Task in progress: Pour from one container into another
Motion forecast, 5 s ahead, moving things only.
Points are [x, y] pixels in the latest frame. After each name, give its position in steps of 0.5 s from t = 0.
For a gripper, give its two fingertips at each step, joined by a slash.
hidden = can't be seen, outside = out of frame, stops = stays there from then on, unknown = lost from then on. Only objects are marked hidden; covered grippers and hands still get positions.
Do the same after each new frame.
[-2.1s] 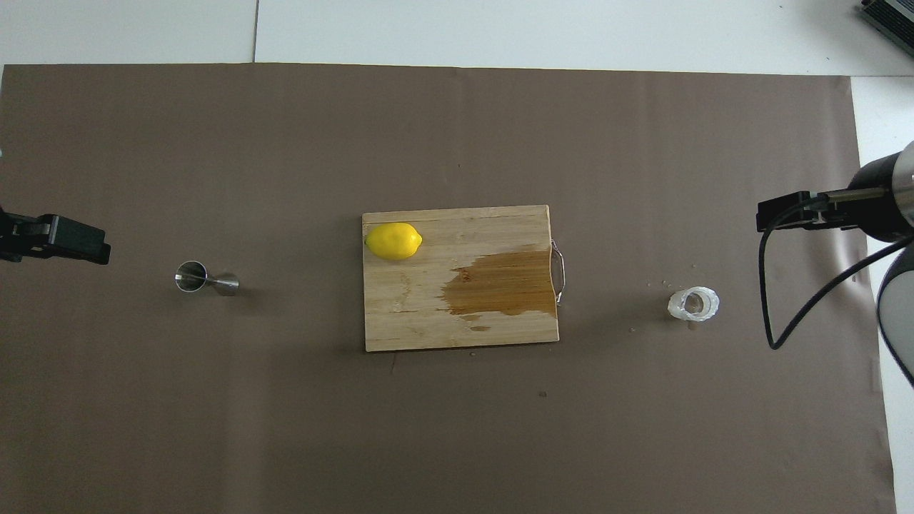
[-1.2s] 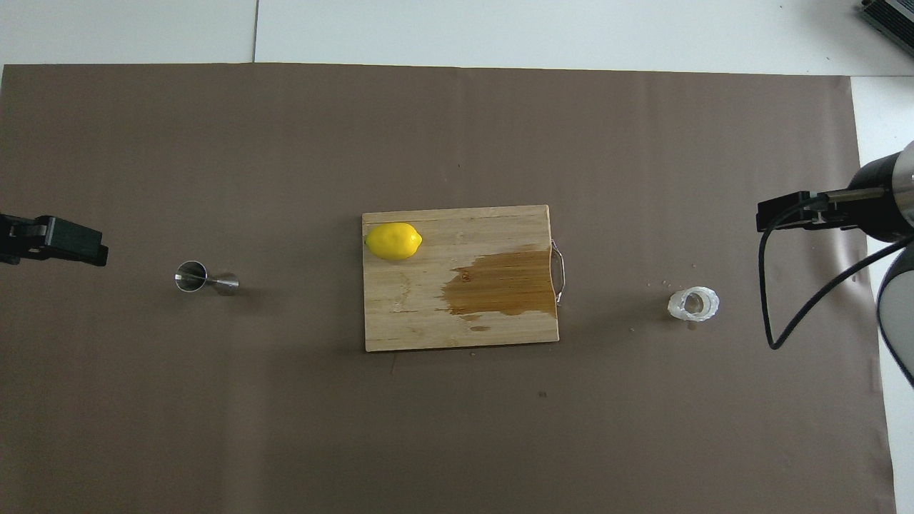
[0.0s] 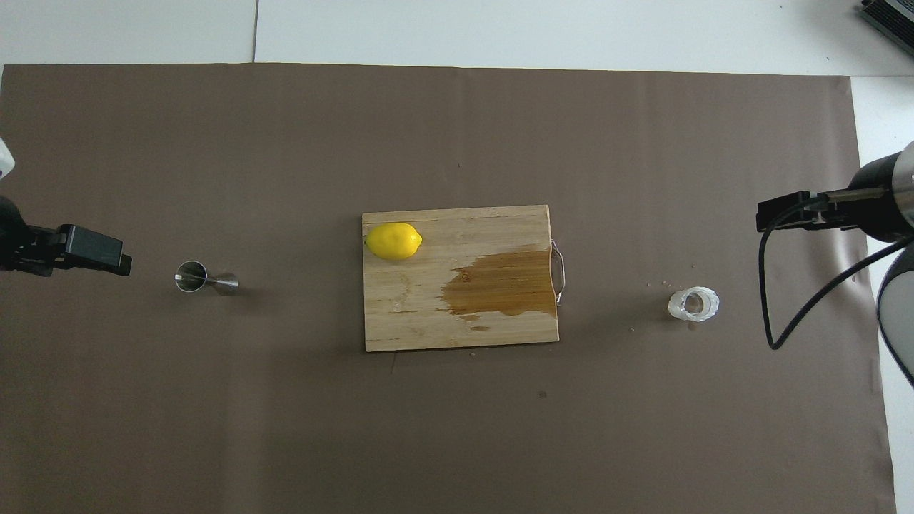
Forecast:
robot's left gripper: [129, 265]/[58, 267] [142, 263]/[97, 288] [156, 259]/[125, 305] [171, 252]/[149, 308] [186, 244]/[166, 300] [189, 247]/[172, 302] [197, 252]/[180, 305] [198, 253]/[182, 306] [201, 257]/[186, 305] [203, 266]/[194, 299] [204, 268]/[195, 297]

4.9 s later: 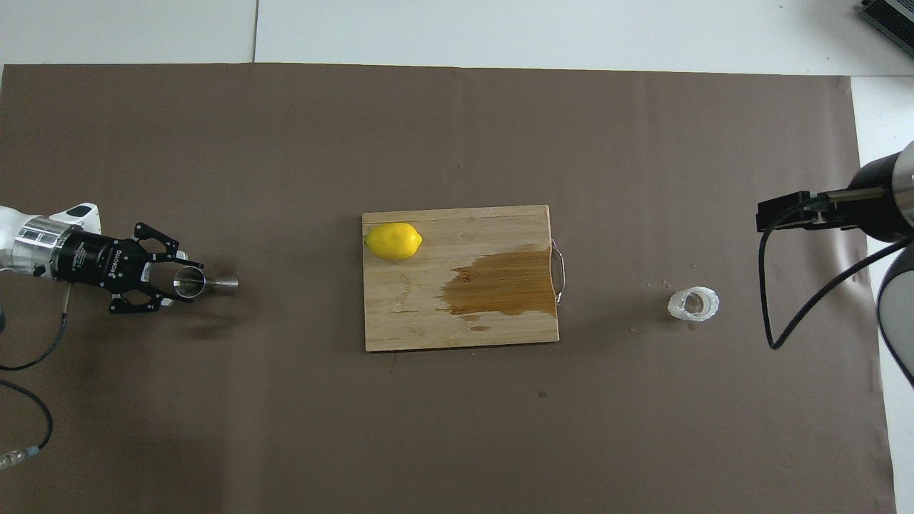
steel jigger: [203, 283] [211, 278] [263, 261] [374, 254] [457, 254] [517, 273] [532, 291] stops
robot's left gripper: [204, 268]/[195, 297] [212, 263]/[202, 293] [263, 244]/[252, 277] [378, 233]/[371, 267] [463, 231]/[460, 265] [527, 252]/[528, 285] [538, 276]/[540, 307] [534, 277]/[536, 308] [530, 268]/[533, 324] [532, 256]/[532, 318] [457, 236]/[444, 296]
robot's right gripper: [842, 220]/[763, 222] [842, 220]/[763, 222] [842, 220]/[763, 222] [842, 220]/[763, 222] [842, 220]/[763, 222] [842, 221]/[763, 223] [839, 221]/[761, 224] [837, 226]/[759, 229] [818, 224]/[748, 245] [792, 221]/[742, 266] [777, 228]/[741, 283]

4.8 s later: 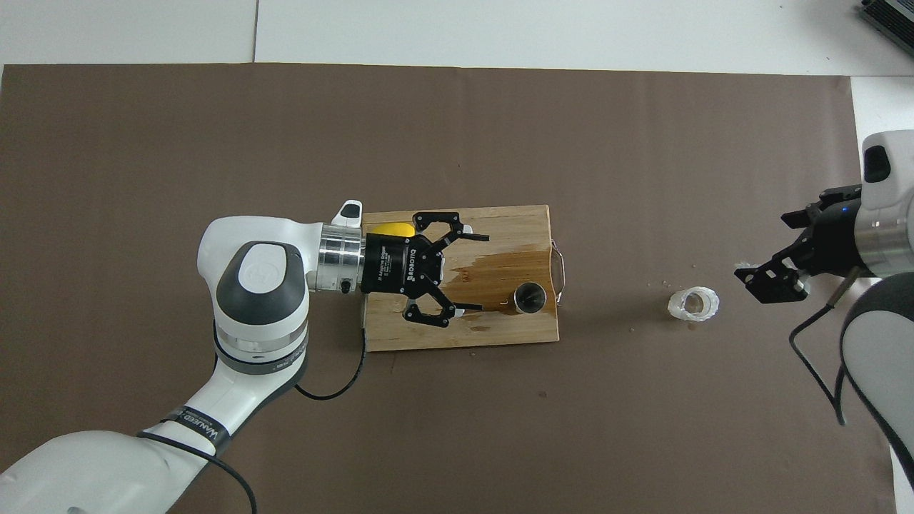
small clear glass: [693, 304] [693, 304] [693, 304] [693, 304] [693, 304] [693, 304] [690, 303] [668, 288] [630, 279] [585, 278] hidden
robot's left gripper: [485, 238]/[480, 300] [428, 240]/[404, 295] [384, 243]/[345, 282] [330, 239]/[276, 250] [249, 204]/[187, 197] [181, 214]/[112, 207] [137, 250]/[61, 245] [125, 258]/[46, 253] [125, 259]/[47, 254] [125, 260]/[47, 254] [136, 263]/[58, 256]
robot's right gripper: [787, 222]/[743, 274] [761, 240]/[738, 297] [742, 258]/[736, 313] [725, 270]/[727, 323] [716, 278]/[720, 329] [701, 284]/[703, 334] [694, 291]/[695, 317] [691, 270]/[689, 297] [634, 261]/[629, 291] [594, 262]/[588, 292] [584, 259]/[582, 290]

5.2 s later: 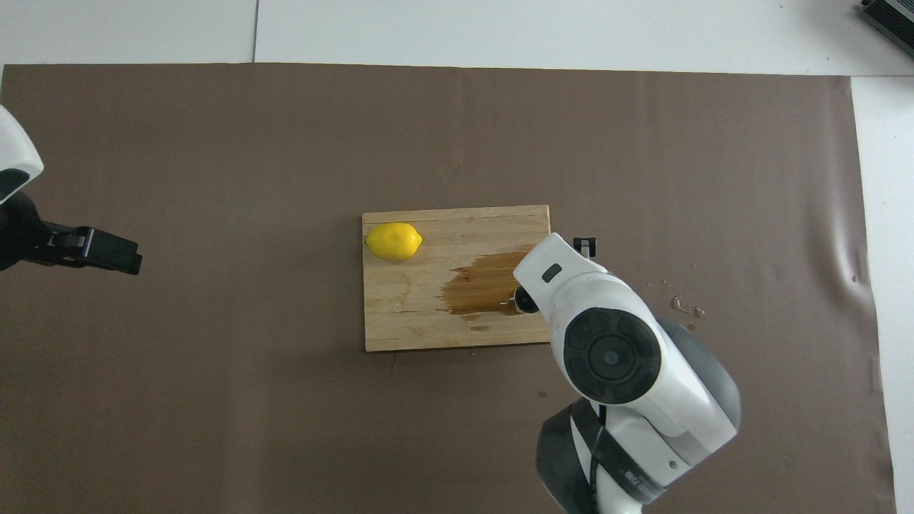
small clear glass: hidden hidden [574, 282] [569, 282] [563, 287] [566, 284] [567, 280] [566, 278] hidden [601, 285] [658, 290]
robot's right gripper: [579, 264]/[579, 295] [581, 270]/[583, 300] [569, 273]/[573, 303] [572, 268]/[576, 298] [562, 272]/[567, 302] [566, 269]/[570, 298] [566, 265]/[570, 295] [570, 264]/[571, 294] [580, 270]/[579, 301] [610, 267]/[610, 297] [653, 277]/[655, 305]

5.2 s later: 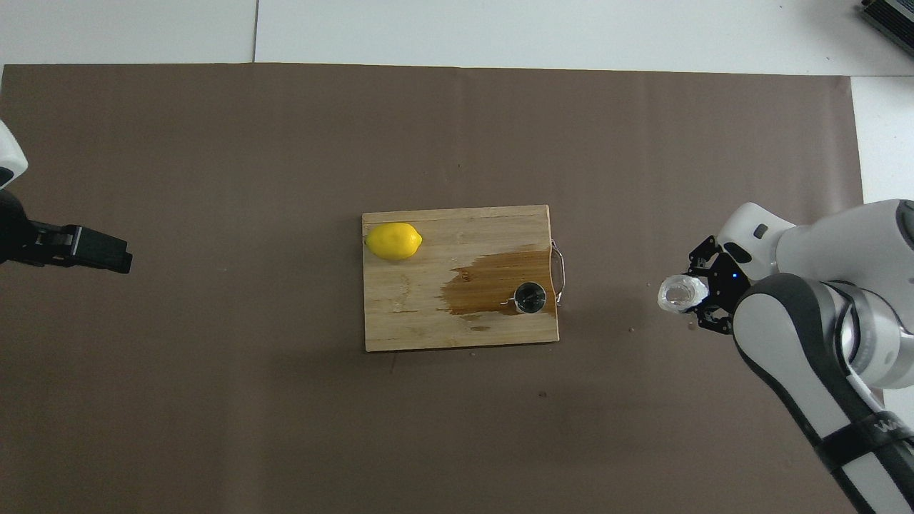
small clear glass: [683, 293] [720, 304] [743, 311] stops
robot's right gripper: [680, 279]/[684, 307] [746, 295]/[752, 322] [746, 291]/[755, 332] [767, 267]/[774, 322] [790, 196]/[779, 259] [723, 181]/[690, 237] [729, 189]/[670, 229] [806, 182]/[722, 195] [827, 196]/[741, 198] [840, 206]/[754, 206] [869, 220]/[783, 216]

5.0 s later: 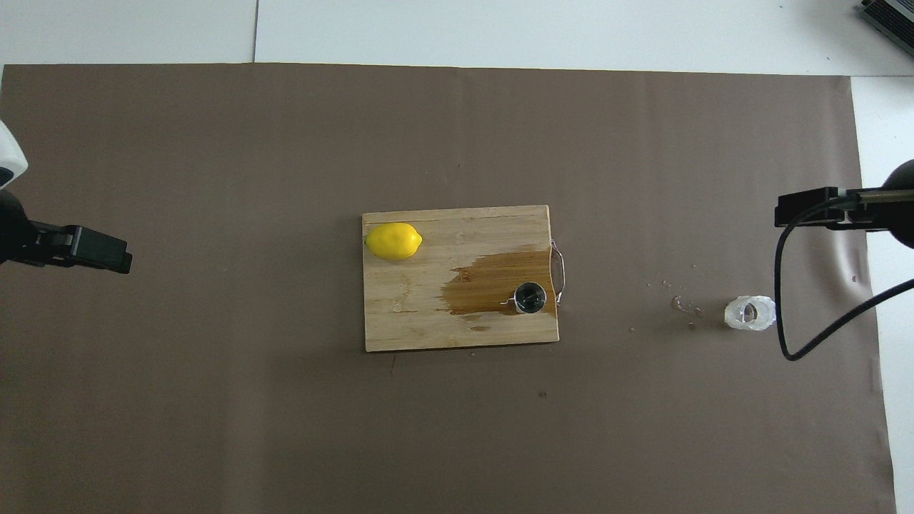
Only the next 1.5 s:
robot's right gripper: [869, 220]/[783, 216] [872, 234]/[786, 229] [858, 241]/[773, 238] [863, 258]/[778, 254]

